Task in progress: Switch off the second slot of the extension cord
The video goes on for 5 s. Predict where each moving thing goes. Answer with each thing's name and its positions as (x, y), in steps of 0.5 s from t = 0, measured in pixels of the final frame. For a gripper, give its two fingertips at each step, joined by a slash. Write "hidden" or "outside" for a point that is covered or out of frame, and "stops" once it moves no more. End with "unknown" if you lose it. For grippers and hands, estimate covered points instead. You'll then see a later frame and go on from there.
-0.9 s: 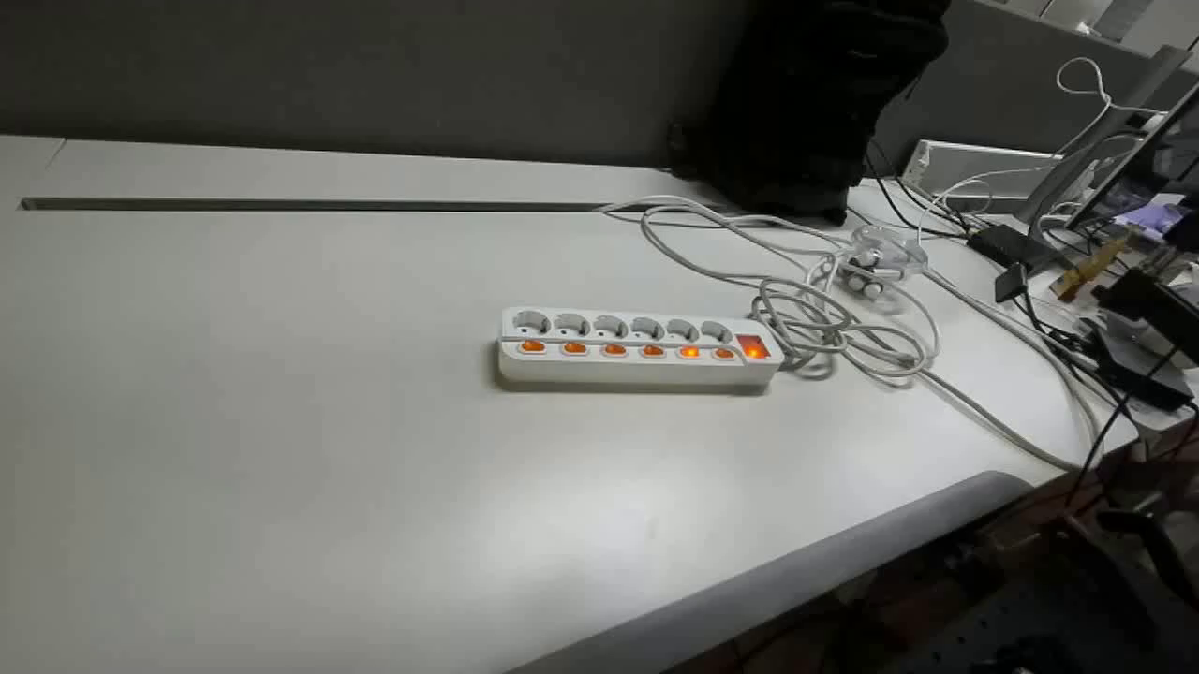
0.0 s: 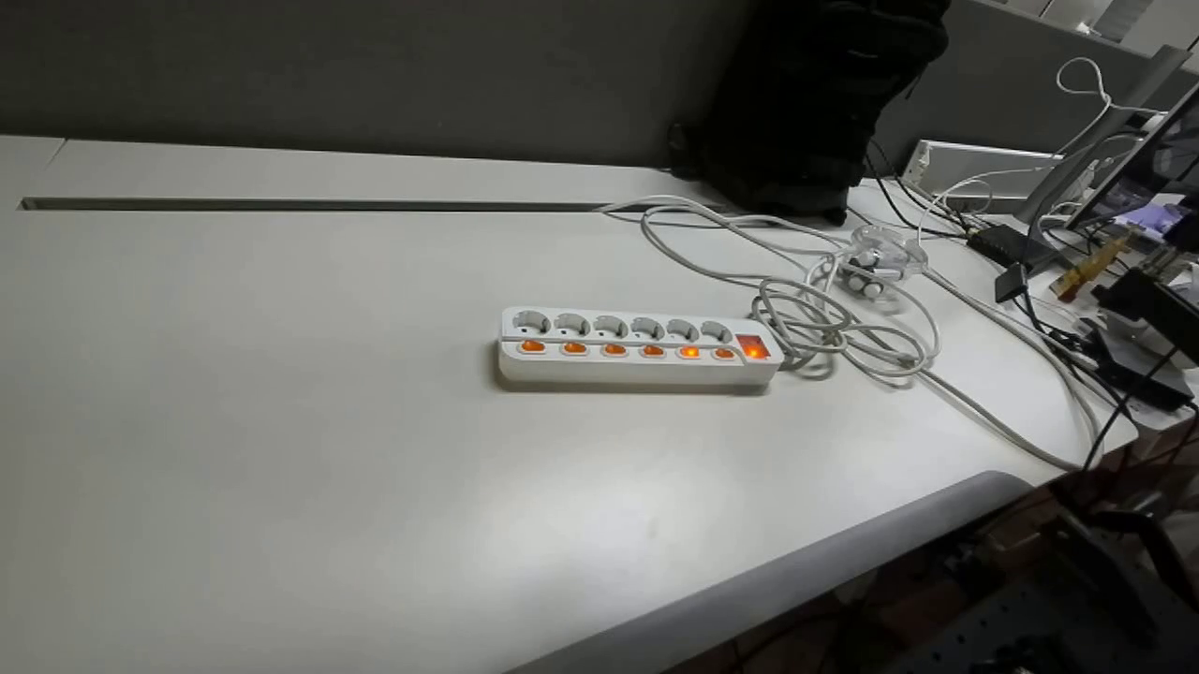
black robot gripper: outside outside (732, 54)/(867, 71) (732, 151)/(827, 164) (755, 230)/(808, 238) (780, 307)/(790, 310) (738, 326)/(746, 328) (714, 331)/(721, 333) (709, 335)/(716, 337) (705, 346)/(712, 347) (699, 355)/(707, 356)

